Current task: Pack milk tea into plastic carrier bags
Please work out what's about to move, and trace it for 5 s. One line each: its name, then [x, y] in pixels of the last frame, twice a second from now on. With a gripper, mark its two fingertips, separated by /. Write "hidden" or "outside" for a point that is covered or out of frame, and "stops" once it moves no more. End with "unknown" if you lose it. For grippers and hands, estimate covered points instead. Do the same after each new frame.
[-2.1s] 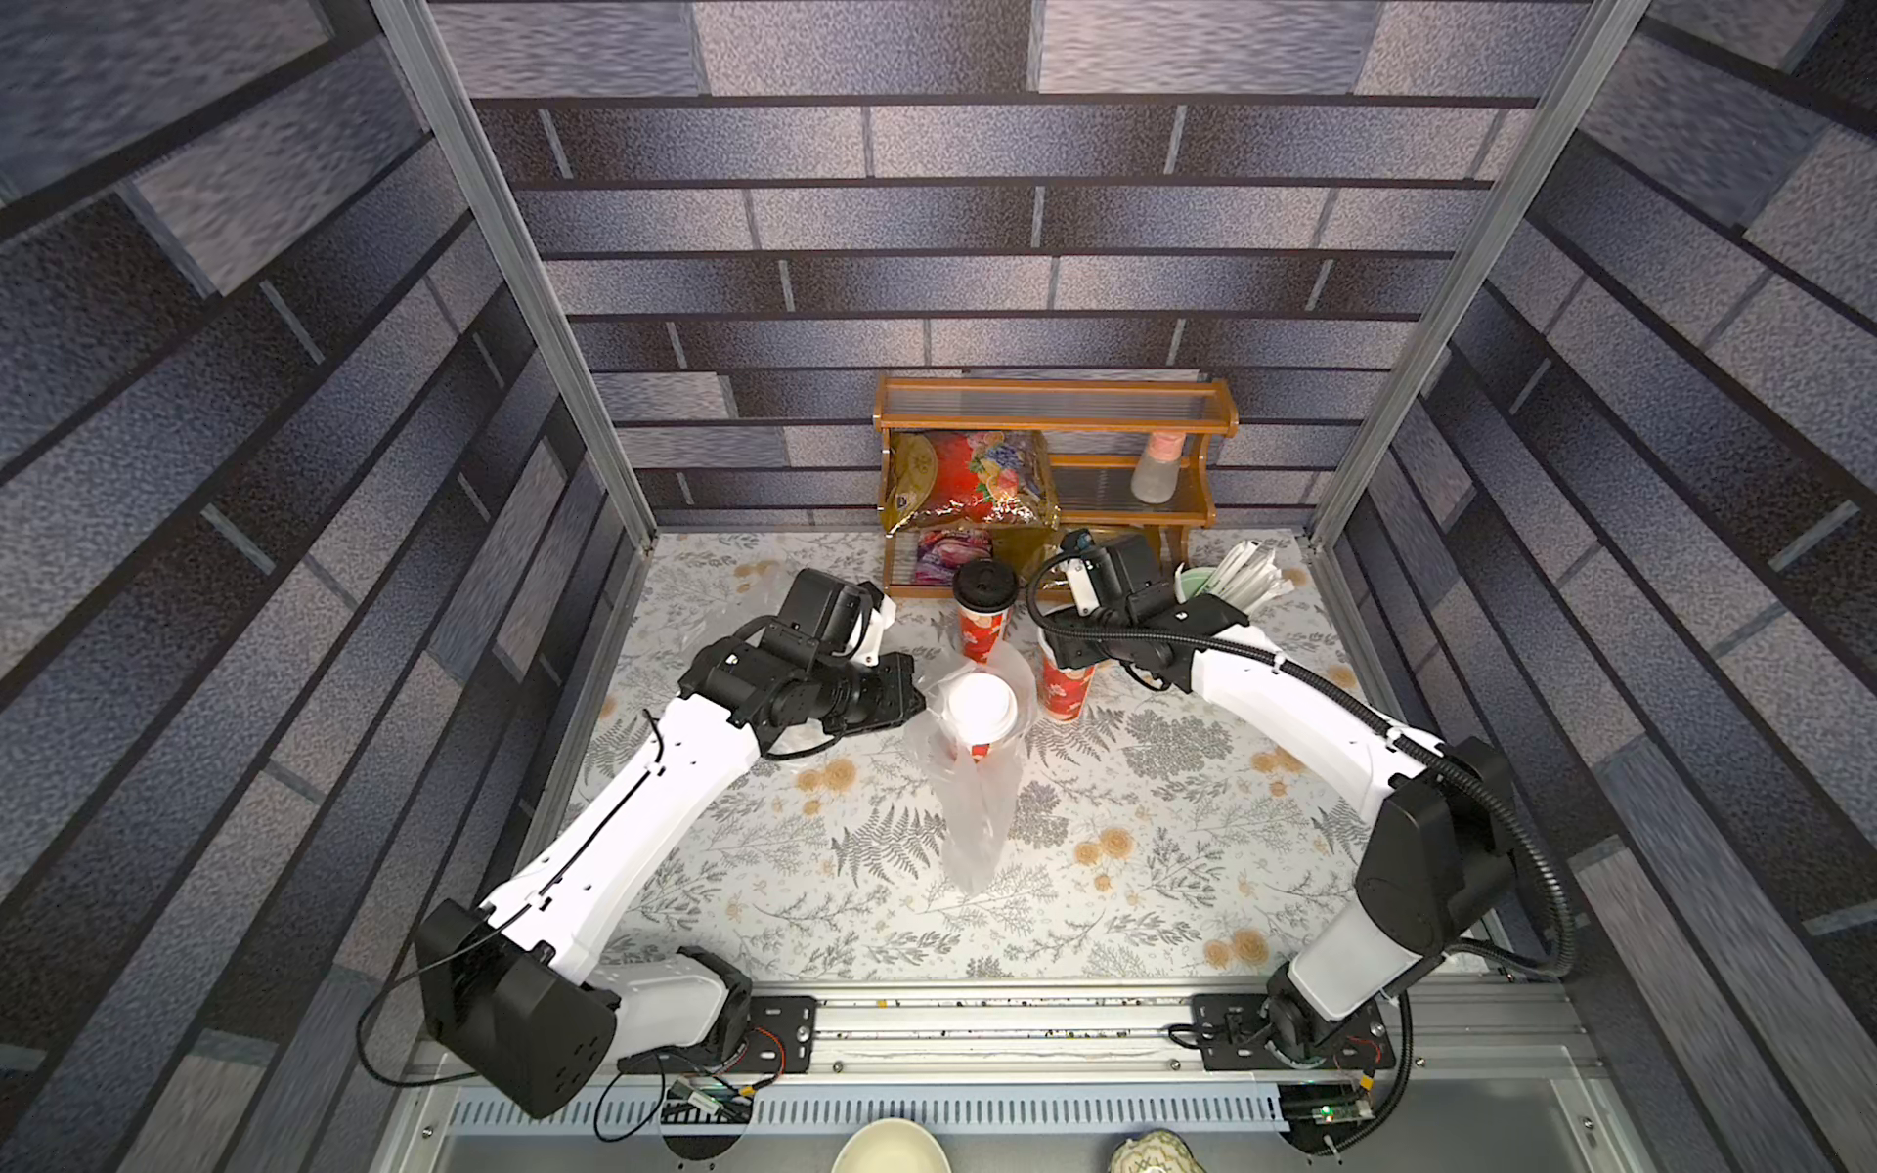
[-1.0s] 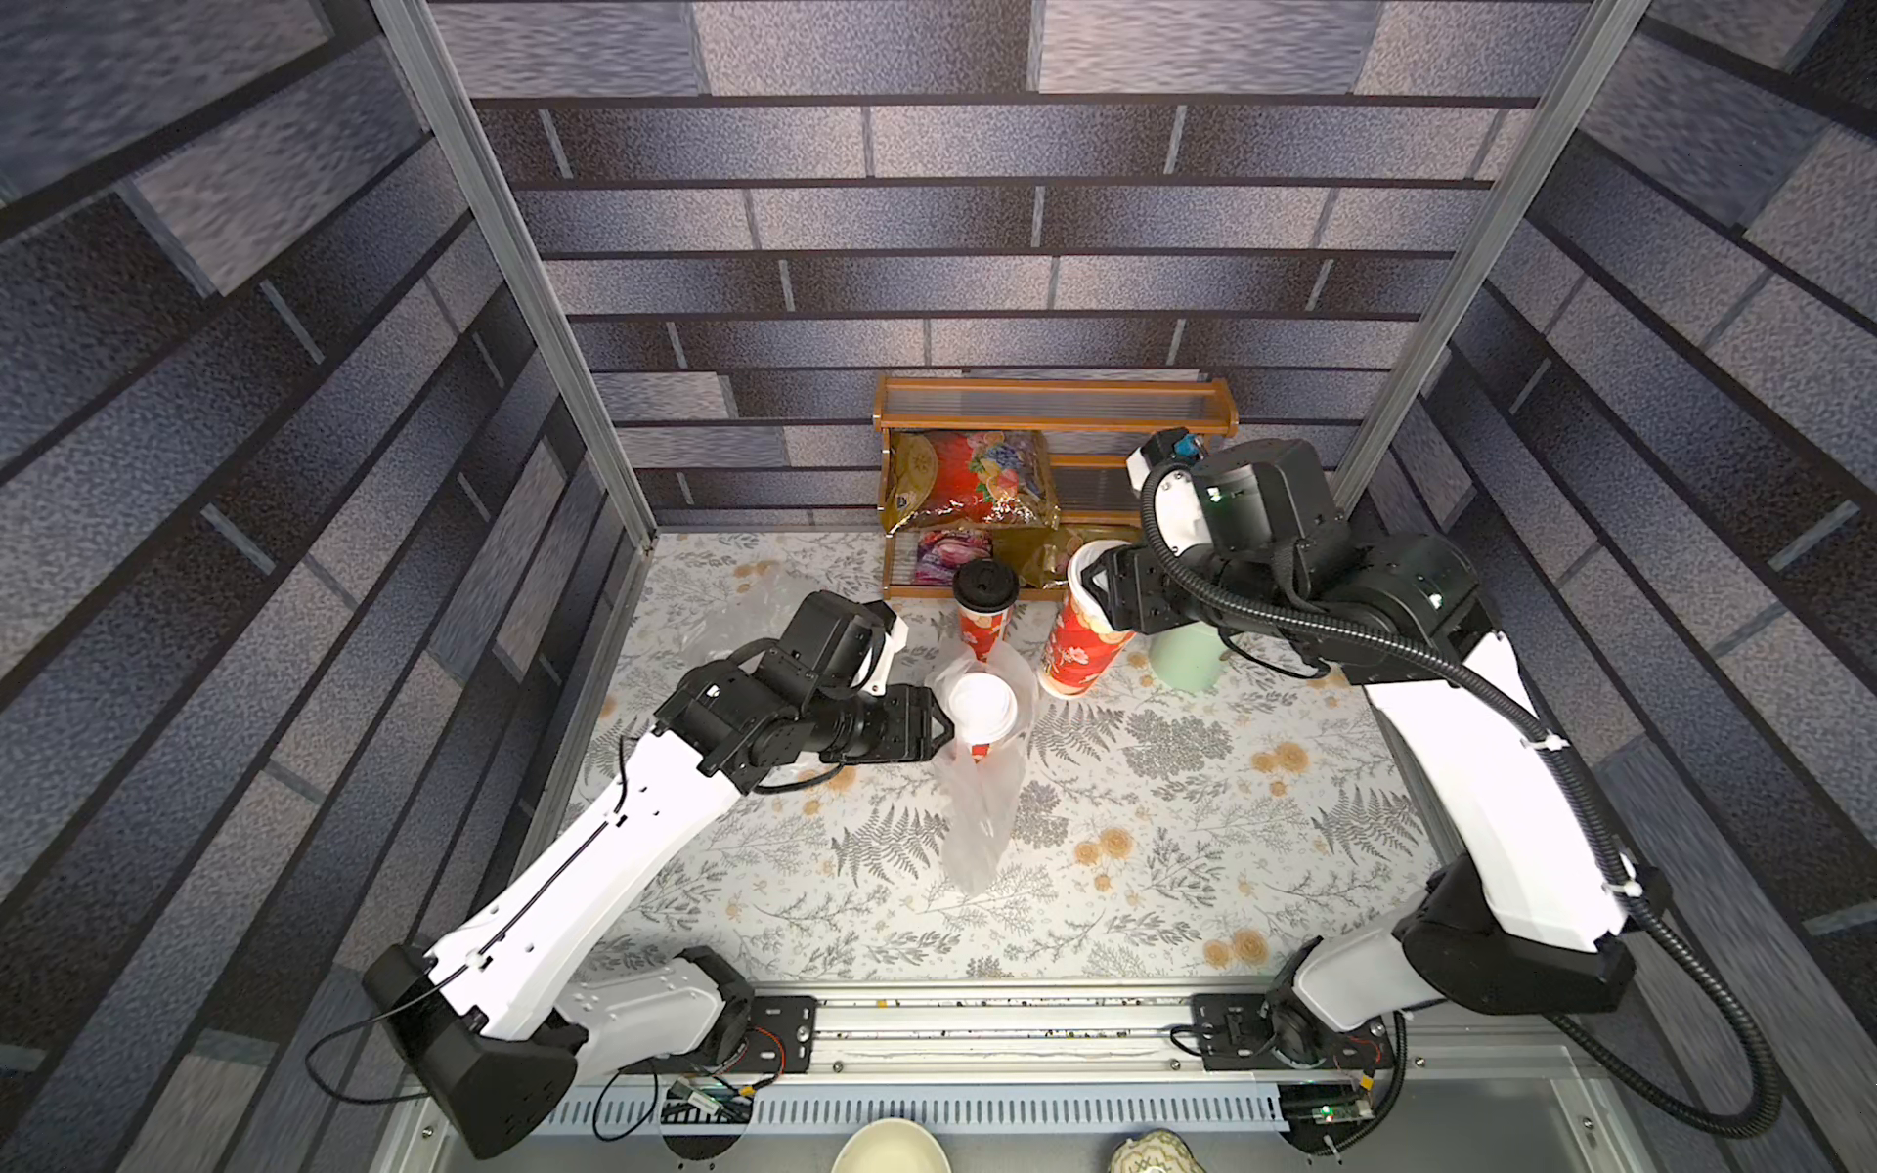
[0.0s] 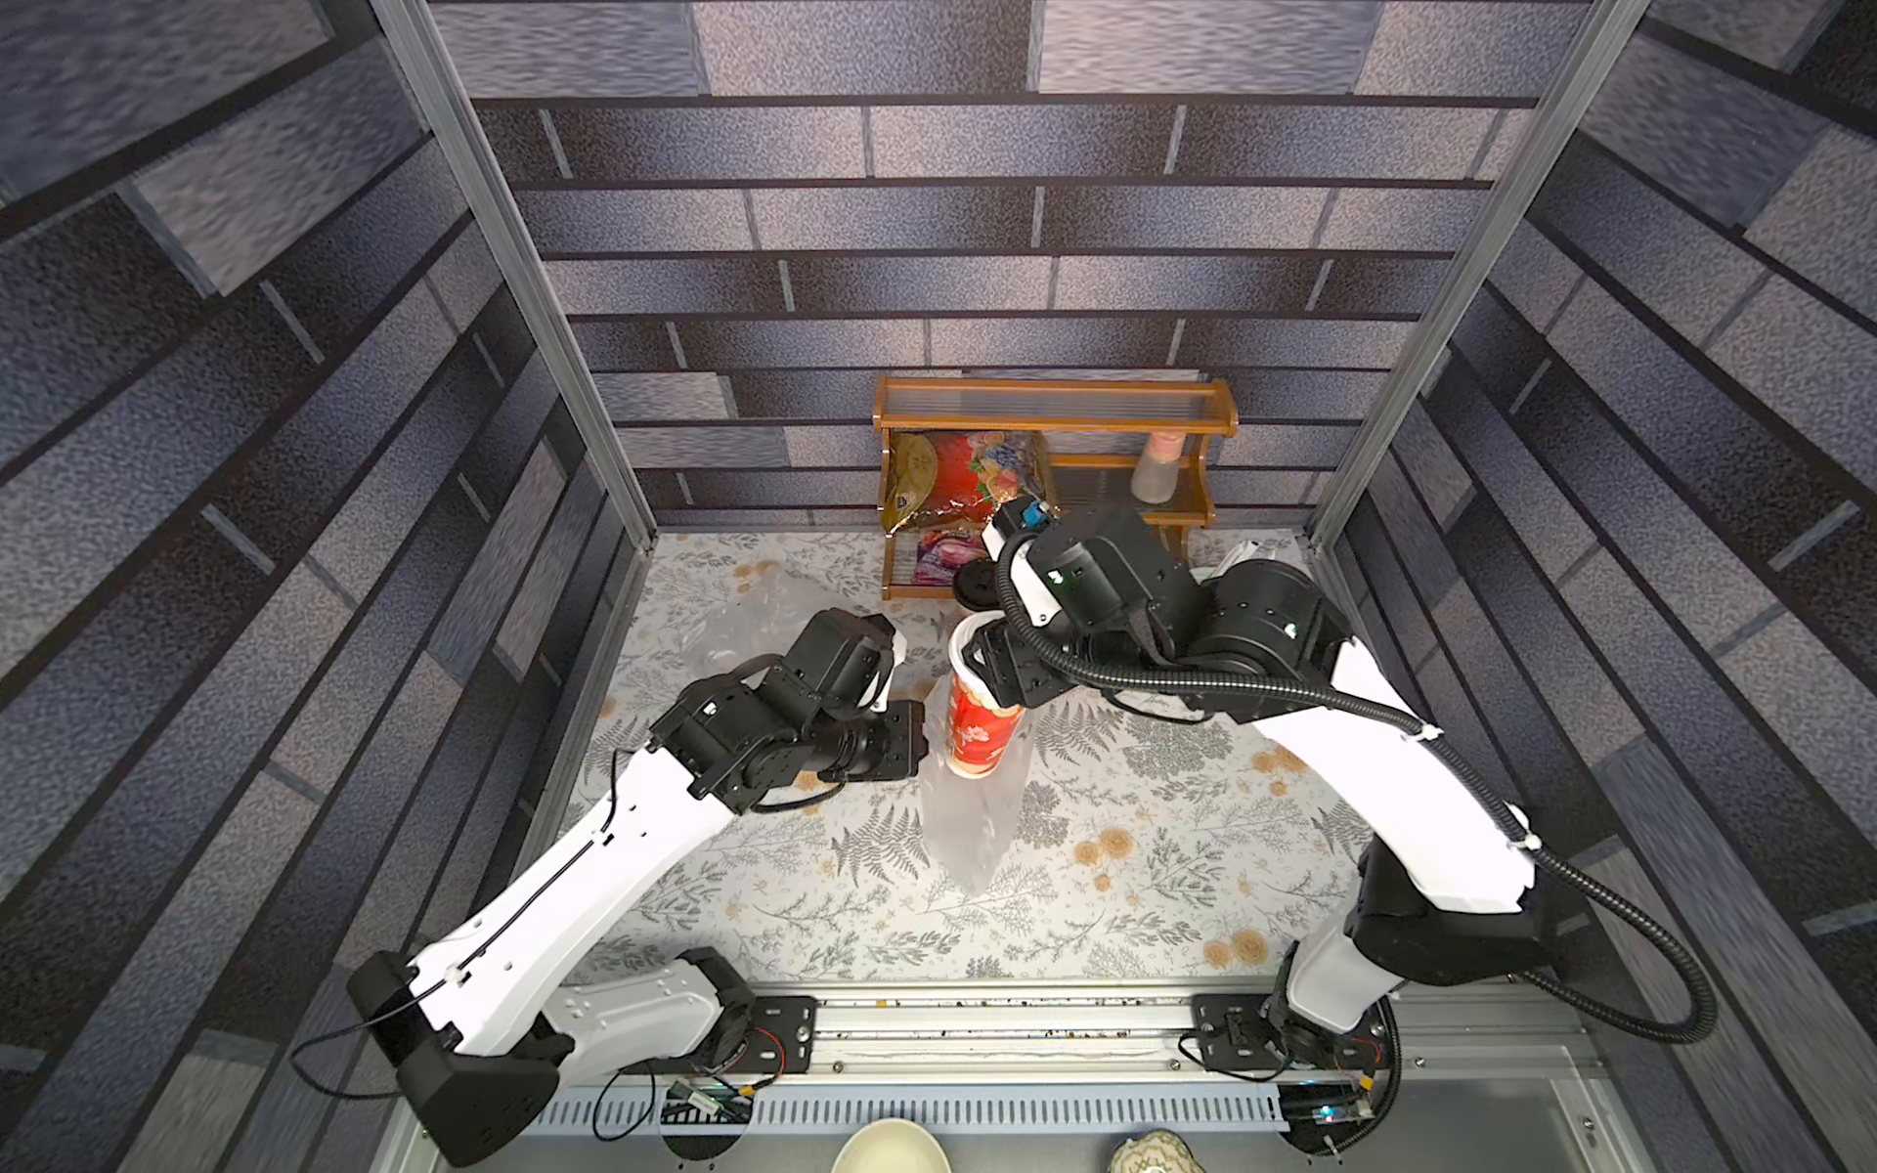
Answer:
red cup with white lid: [982, 701] [976, 737] [967, 769] [950, 789] stops
robot's left gripper: [924, 748]/[925, 748] [921, 753]/[921, 753] [920, 753]/[920, 753] [920, 750]/[920, 750] [918, 750]/[918, 750] [914, 746]/[915, 746] [912, 751]/[914, 750] [880, 749]/[921, 739] [893, 743]/[901, 741] [890, 743]/[903, 739] [872, 731]/[914, 723]
robot's right gripper: [967, 654]/[1025, 627] [976, 711]/[1032, 685] [955, 746]/[1009, 719] [937, 759]/[990, 734] [940, 783]/[991, 758] [933, 784]/[985, 757] [930, 784]/[994, 747] [965, 738]/[1004, 723] [927, 788]/[943, 781] [915, 795]/[932, 787] [938, 732]/[968, 720]

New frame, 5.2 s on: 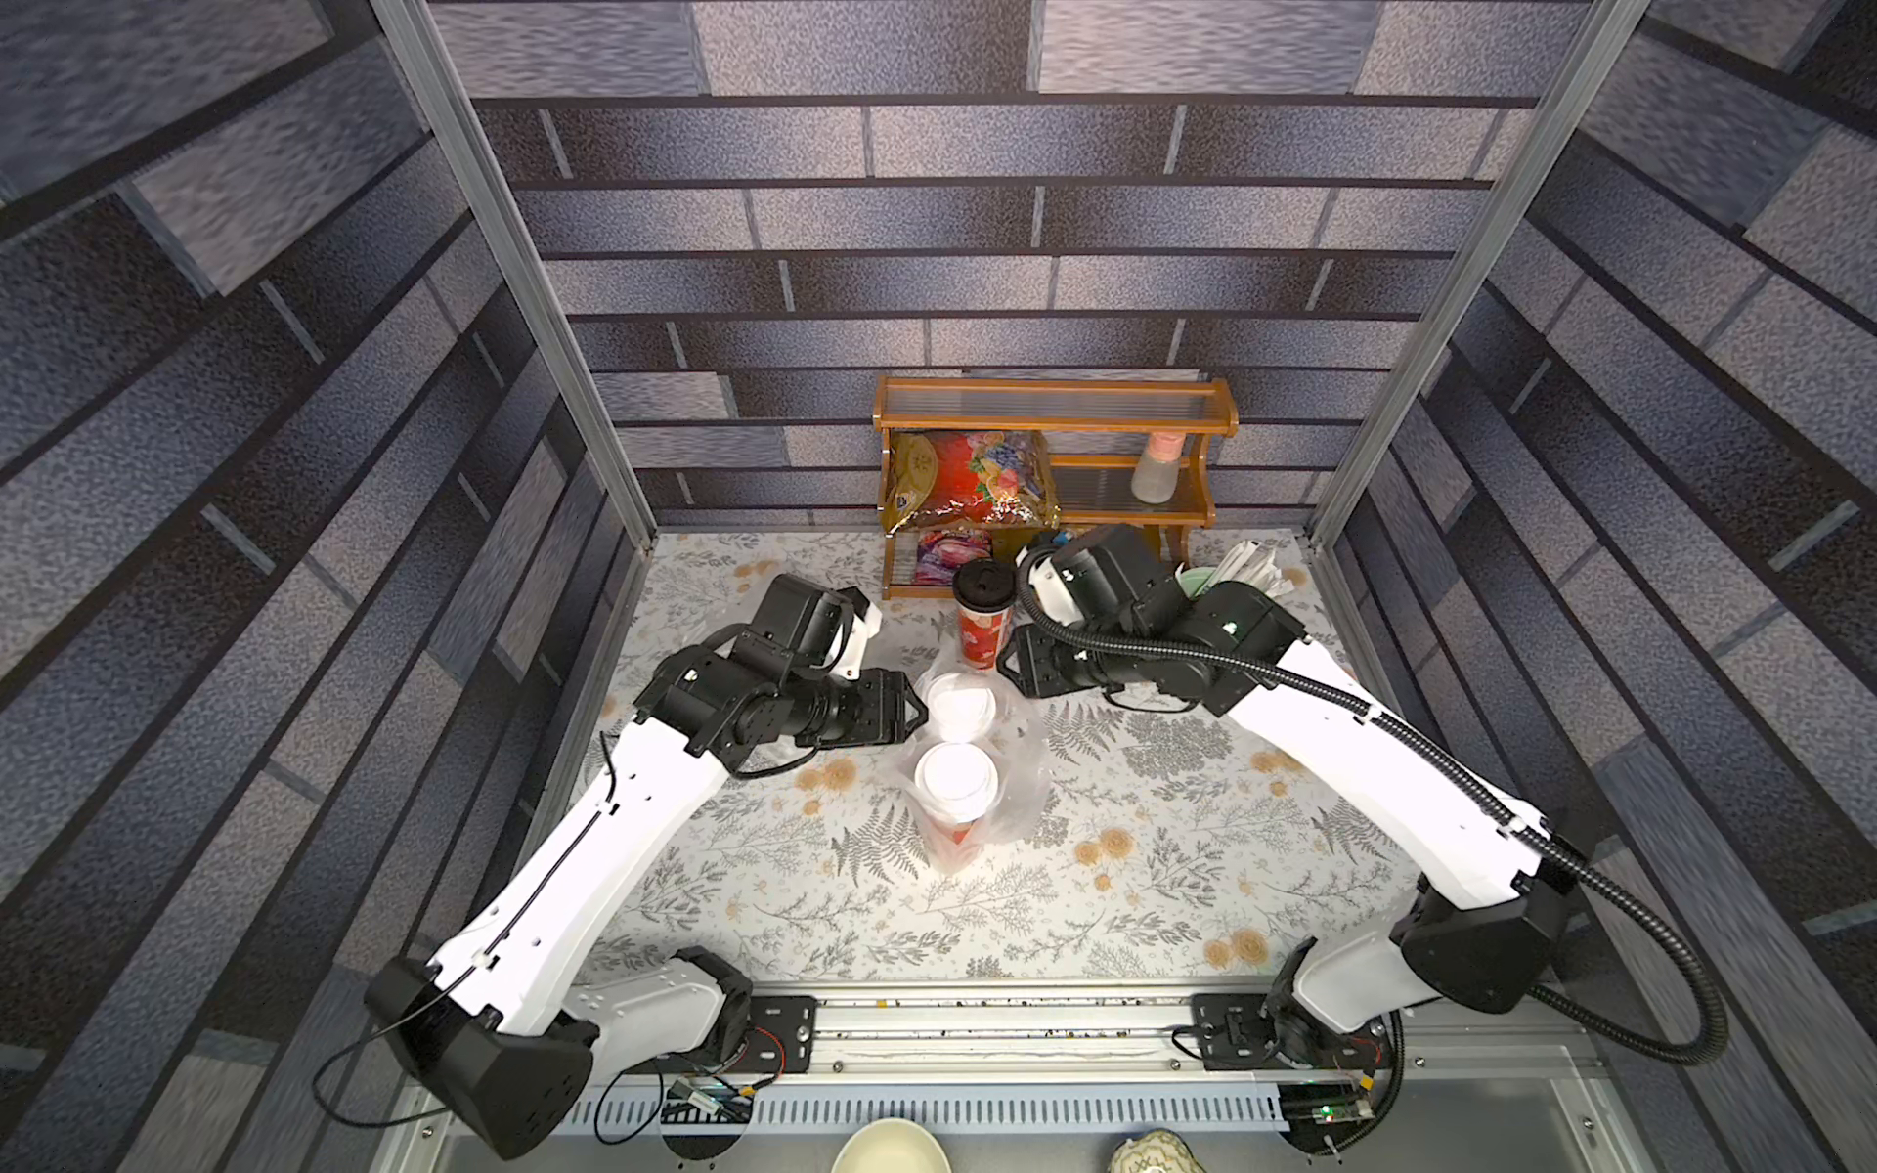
white wrapped straw: [1217, 595] [1217, 595] [1217, 595] [1217, 595] [1217, 595] [1217, 595] [1215, 591] [1179, 573] [1085, 598] [985, 625] [951, 644]
robot's left gripper: [878, 721]/[924, 716] [889, 706]/[920, 704] [889, 704]/[919, 702] [886, 707]/[916, 704] [886, 710]/[916, 706] [885, 709]/[916, 706] [886, 707]/[917, 703] [887, 683]/[927, 677] [905, 656]/[934, 656] [915, 649]/[915, 649] [918, 647]/[918, 647]
robot's right gripper: [996, 666]/[1027, 660] [1149, 575]/[1181, 579] [1157, 577]/[1190, 576] [1173, 567]/[1184, 566] [1180, 577]/[1194, 576] [1203, 583]/[1209, 583] [1229, 548]/[1230, 548] [1258, 496]/[1259, 496] [1122, 541]/[1122, 541] [981, 566]/[982, 566] [950, 565]/[951, 565]

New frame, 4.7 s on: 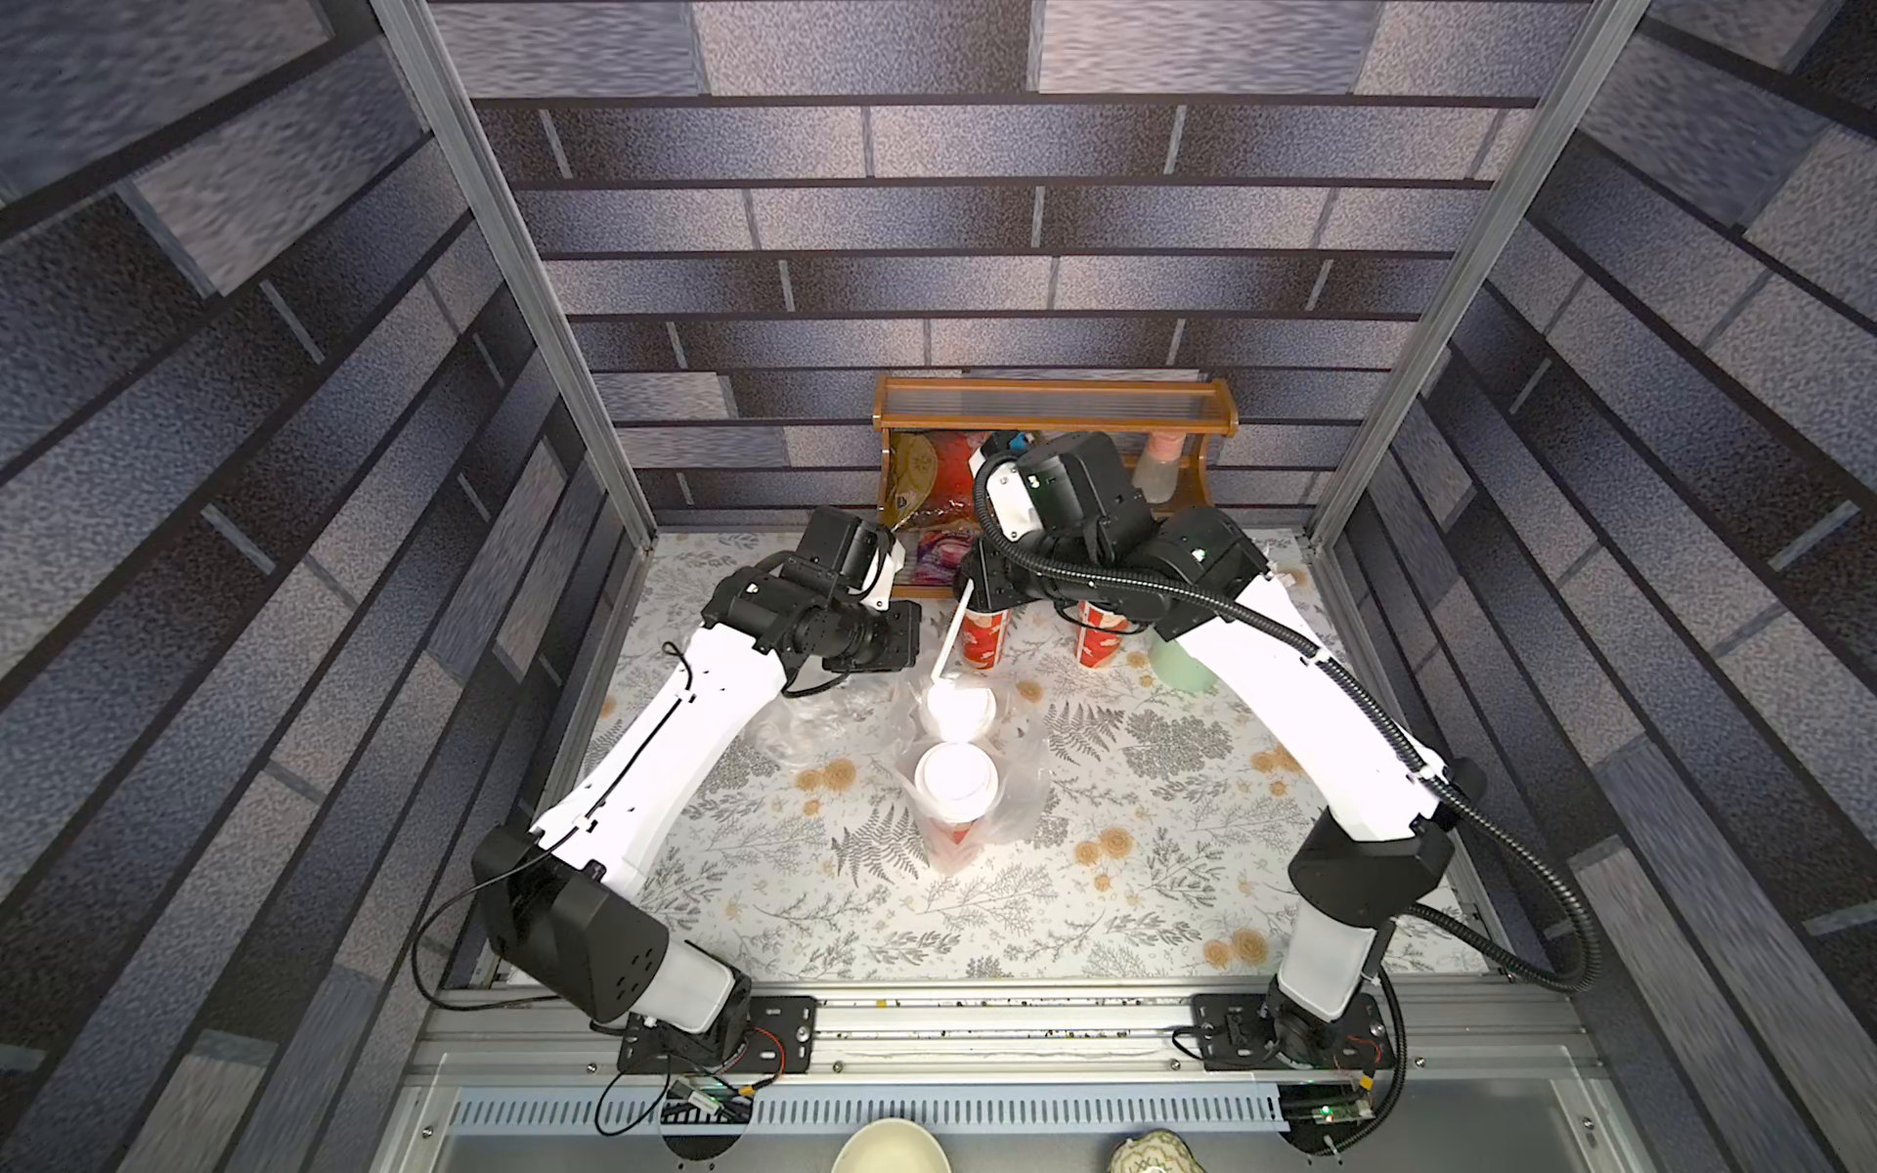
white wrapped straw: [956, 625] [947, 656] [942, 689] [947, 691] [953, 694] [959, 689] stops
robot's left gripper: [916, 649]/[916, 649] [918, 646]/[919, 646] [919, 643]/[919, 643] [917, 644]/[917, 644] [911, 649]/[911, 649] [916, 647]/[918, 646] [902, 645]/[931, 639] [884, 677]/[930, 673] [868, 718]/[915, 714] stops
robot's right gripper: [963, 565]/[964, 565] [941, 570]/[942, 570] [941, 622]/[941, 622] [950, 643]/[951, 643] [950, 638]/[951, 637] [947, 655]/[966, 648] [955, 603]/[988, 592] [1105, 548]/[1137, 549] [1216, 551]/[1240, 561] [1212, 543]/[1227, 550] [1203, 549]/[1214, 554]

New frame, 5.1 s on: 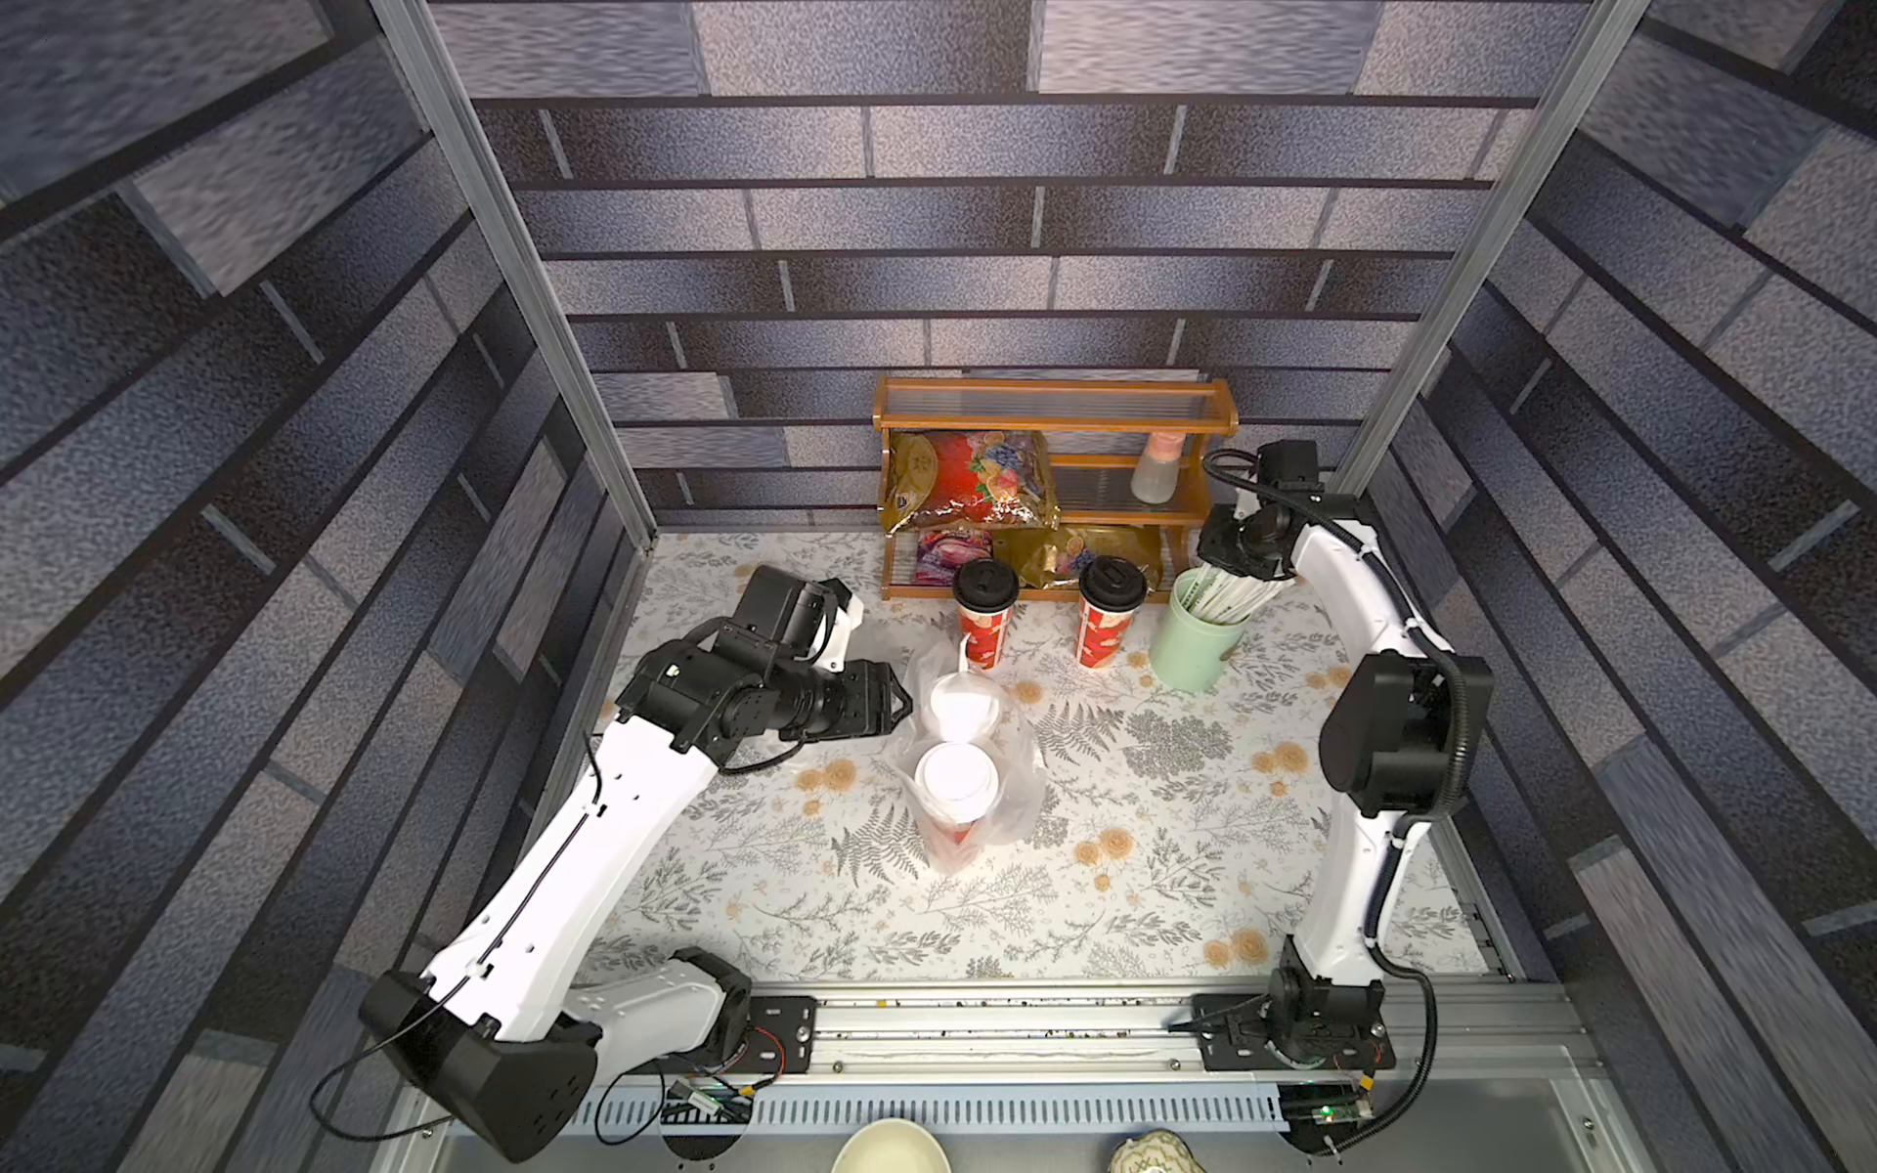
white wrapped straw: [1226, 592] [1217, 578] [1188, 560] [1083, 658] [1006, 730] [980, 765] hidden hidden hidden [963, 824] [966, 826]
robot's left gripper: [861, 713]/[909, 707] [858, 713]/[906, 706] [862, 739]/[916, 735] [874, 775]/[909, 772] [894, 781]/[895, 781] [895, 780]/[896, 780] [897, 781]/[897, 781] [895, 779]/[895, 779] [889, 779]/[901, 778] [865, 757]/[906, 749] [865, 725]/[908, 717]
robot's right gripper: [1204, 551]/[1212, 554] [1232, 525]/[1234, 526] [1234, 497]/[1235, 497] [1118, 584]/[1118, 584] [1002, 681]/[1003, 680] [967, 721]/[967, 720] [941, 779]/[942, 779] [934, 813]/[935, 812] [923, 826]/[946, 803] [944, 747]/[978, 724] [1010, 710]/[1051, 699]

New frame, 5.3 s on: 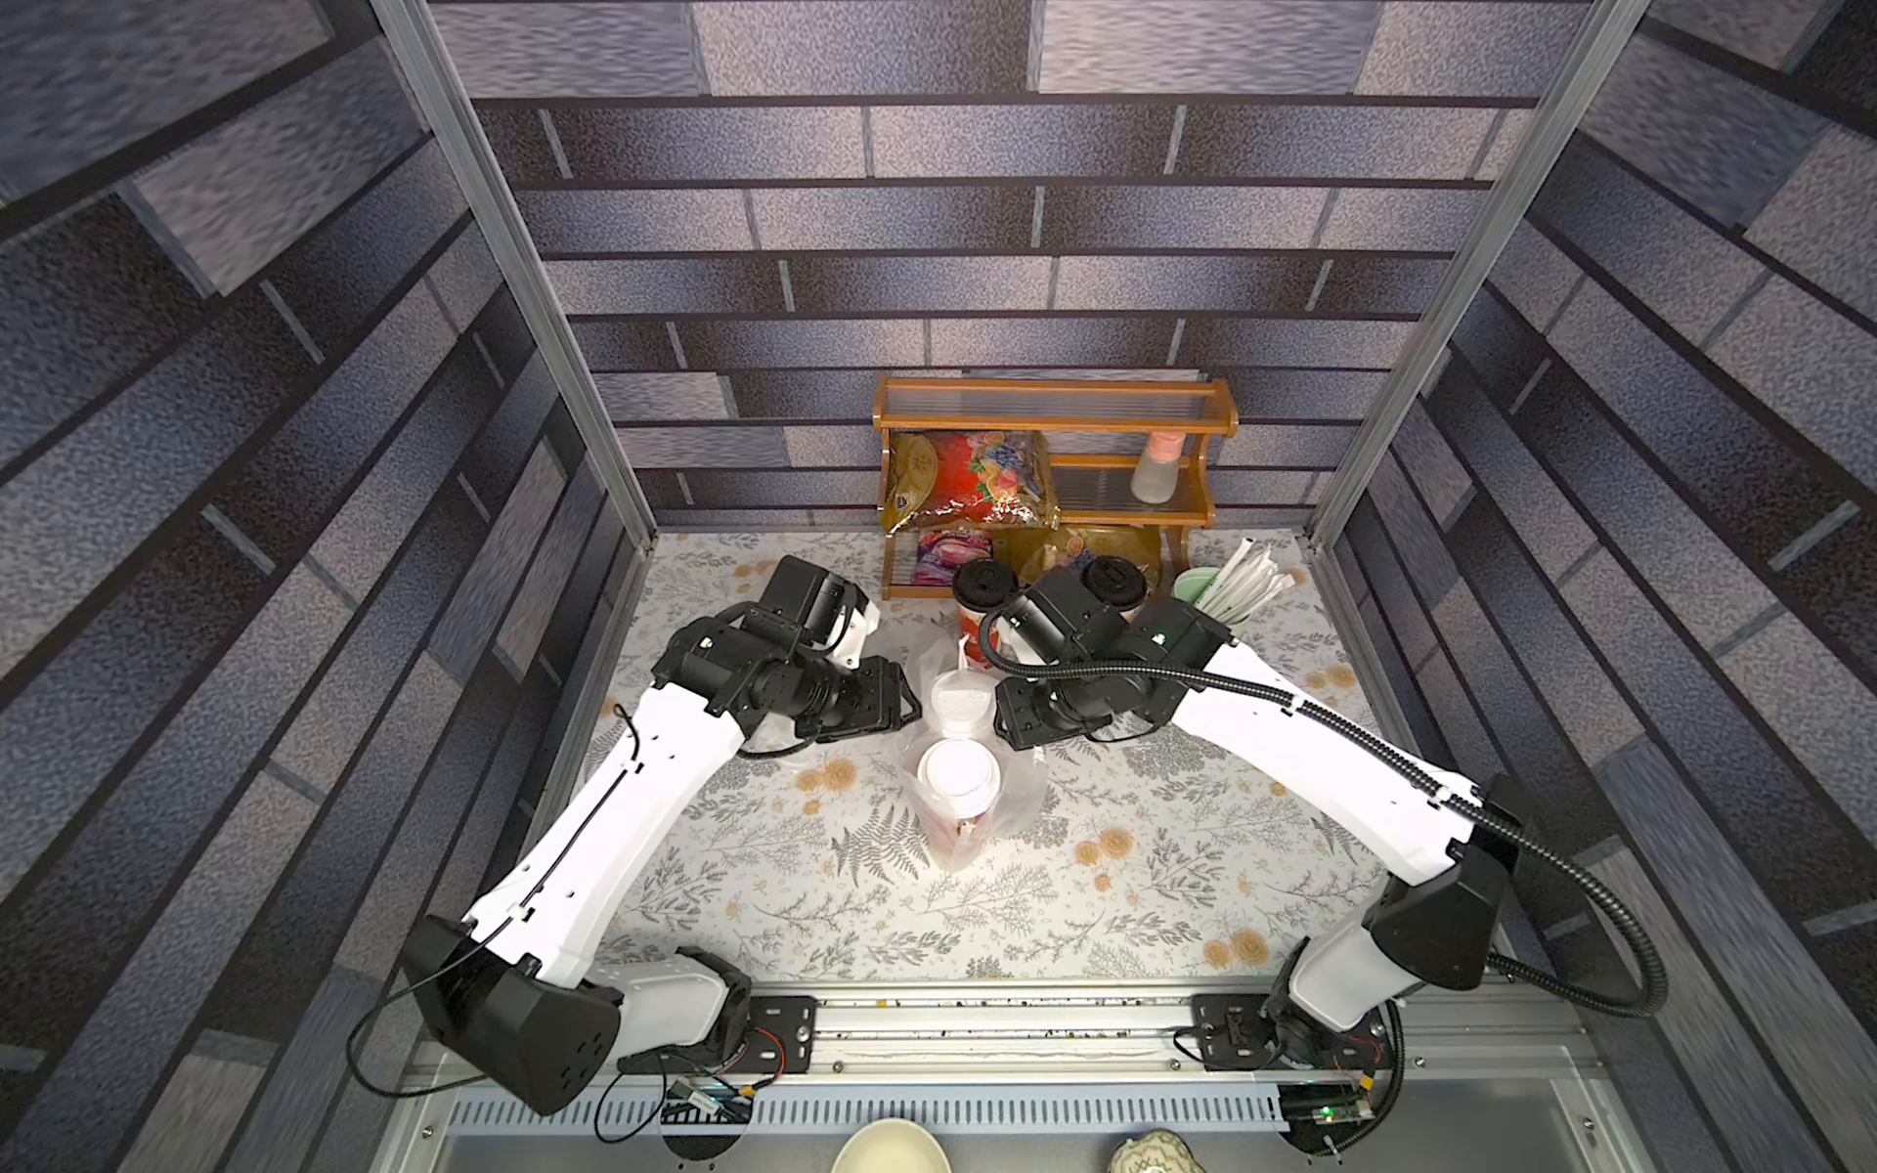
red cup with white lid: [956, 801] [956, 798] [1012, 781] [1076, 762] [1155, 746] [1234, 751] [1291, 756] [1317, 752] [1343, 748] stops
red cup with white lid: [962, 721] [962, 719] [1020, 704] [1086, 687] [1168, 676] [1238, 684] [1284, 688] [1302, 686] [1320, 683] stops
clear plastic carrier bag: [968, 760] [968, 757] [1023, 739] [1088, 719] [1170, 702] [1252, 704] [1309, 706] [1335, 705] [1361, 704] stops
white wrapped straw: [962, 674] [962, 672] [1025, 657] [1099, 640] [1193, 629] [1266, 646] [1309, 660] [1325, 661] [1340, 663] stops
white wrapped straw: [968, 827] [968, 824] [1024, 806] [1090, 786] [1170, 768] [1252, 773] [1314, 779] [1346, 775] [1378, 771] stops
robot's left gripper: [879, 721]/[920, 714] [908, 705]/[923, 704] [937, 688]/[937, 687] [1002, 650]/[1002, 650] [1155, 617]/[1155, 617] [1243, 634]/[1244, 634] [1314, 639]/[1315, 639] [1329, 632]/[1330, 632] [1310, 625]/[1354, 632] [1260, 616]/[1324, 627] [1192, 568]/[1262, 582]
robot's right gripper: [998, 726]/[1033, 718] [1015, 715]/[1021, 714] [1020, 696]/[1021, 696] [1100, 658]/[1101, 658] [1244, 662]/[1245, 663] [1346, 665]/[1347, 665] [1396, 667]/[1397, 667] [1424, 651]/[1425, 651] [1423, 634]/[1424, 634] [1409, 624]/[1439, 637] [1447, 576]/[1499, 600]

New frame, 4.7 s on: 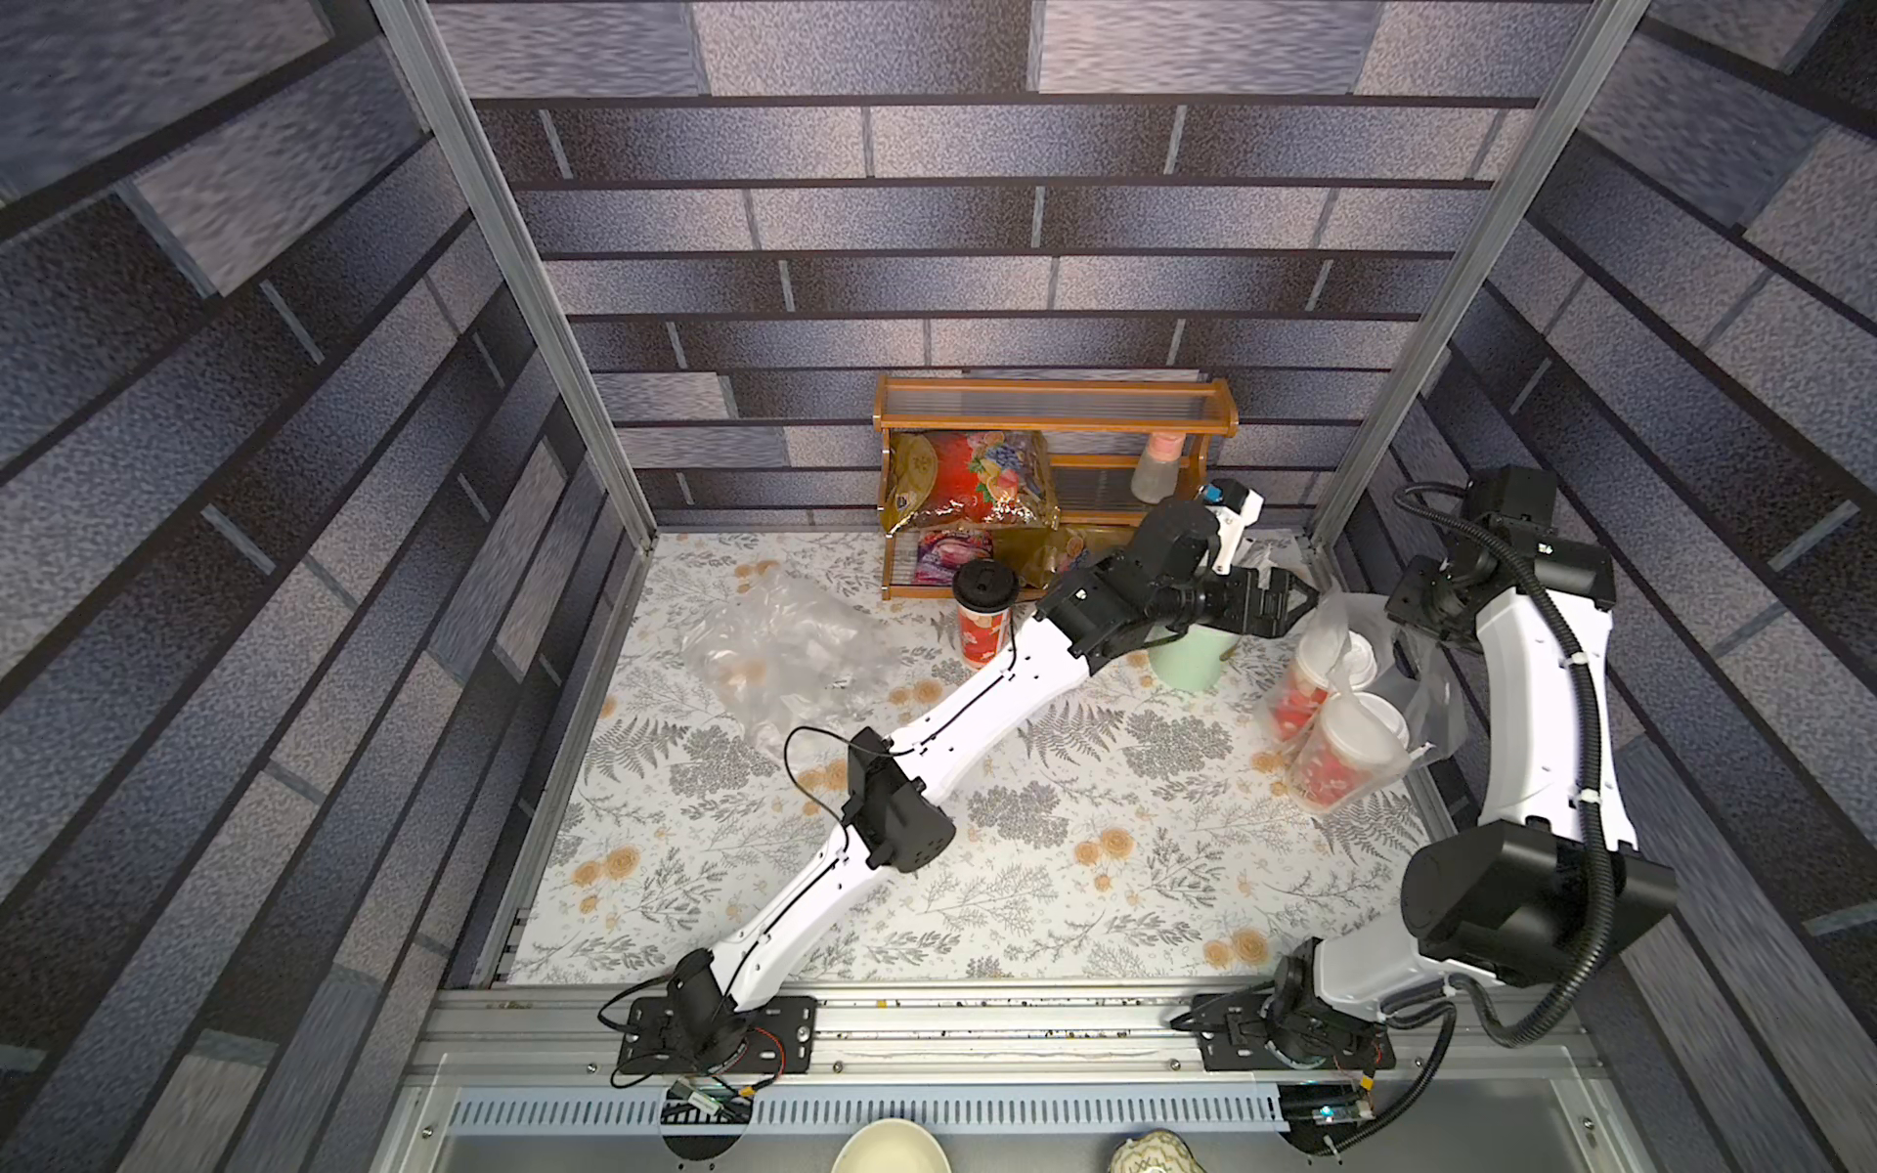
clear plastic carrier bag: [783, 651] [783, 651] [783, 651] [783, 651] [783, 651] [783, 651] [798, 680] [824, 721] [834, 741] [849, 749] [865, 743]
robot's left gripper: [1247, 587]/[1316, 599] [1147, 572]/[1215, 587] [979, 593]/[1041, 609] [827, 661]/[890, 667] [830, 690]/[880, 702] [839, 705]/[851, 708] [860, 689]/[860, 689] [855, 687]/[856, 687] [876, 694]/[876, 694] stops
robot's right gripper: [1413, 612]/[1452, 629] [1436, 566]/[1490, 592] [1201, 567]/[1240, 577] [1111, 587]/[1149, 591] [1093, 645]/[1130, 649] [1097, 653]/[1133, 658] [1064, 669]/[1097, 673] [955, 701]/[993, 709] [896, 698]/[937, 717] [905, 723]/[935, 735] [950, 746]/[964, 751]

